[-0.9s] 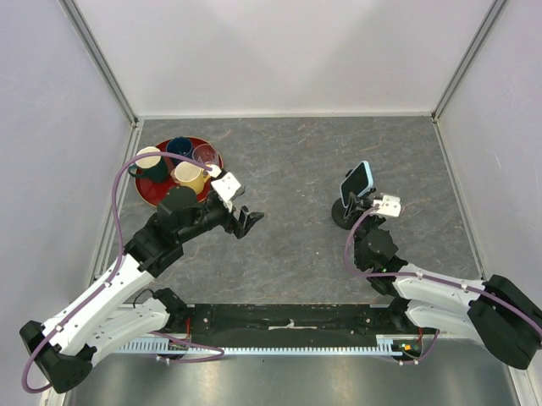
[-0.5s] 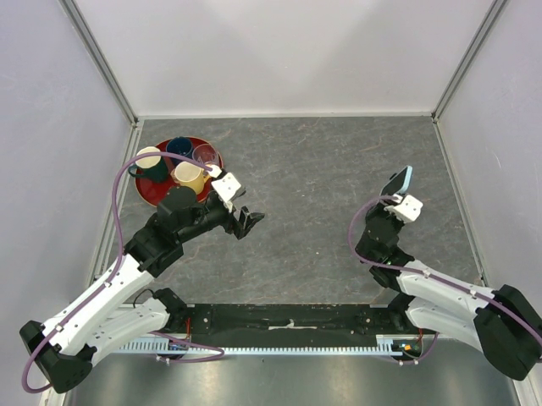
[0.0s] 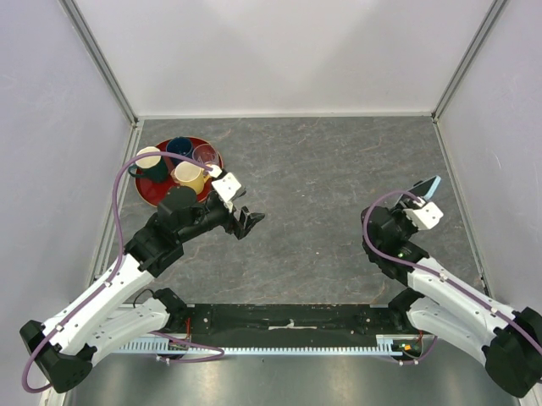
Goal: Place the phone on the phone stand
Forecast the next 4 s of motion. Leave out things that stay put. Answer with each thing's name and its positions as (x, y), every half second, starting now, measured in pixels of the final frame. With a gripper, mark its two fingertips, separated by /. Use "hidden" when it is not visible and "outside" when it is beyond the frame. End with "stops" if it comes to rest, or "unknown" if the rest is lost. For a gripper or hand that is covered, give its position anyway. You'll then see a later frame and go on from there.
phone in light blue case: (423, 192) (440, 188) (440, 160) (436, 128) (439, 114) (431, 109) stops
black phone stand: (401, 221) (422, 219) (427, 196) (427, 164) (430, 145) (425, 140) stops
robot's left gripper: (247, 192)/(264, 213) (249, 194)/(266, 214) (253, 195)/(269, 215) (257, 196)/(272, 214) (260, 198)/(275, 214) (260, 195)/(275, 211) (259, 197)/(274, 212) (253, 190)/(269, 207) (243, 186)/(260, 203)
robot's right gripper: (410, 202)/(416, 208) (427, 203)/(432, 209) (437, 176)/(442, 182) (430, 138)/(437, 142) (436, 122)/(443, 125) (429, 119)/(435, 120) (417, 120)/(442, 127) (422, 119)/(449, 136) (318, 191)/(344, 192)

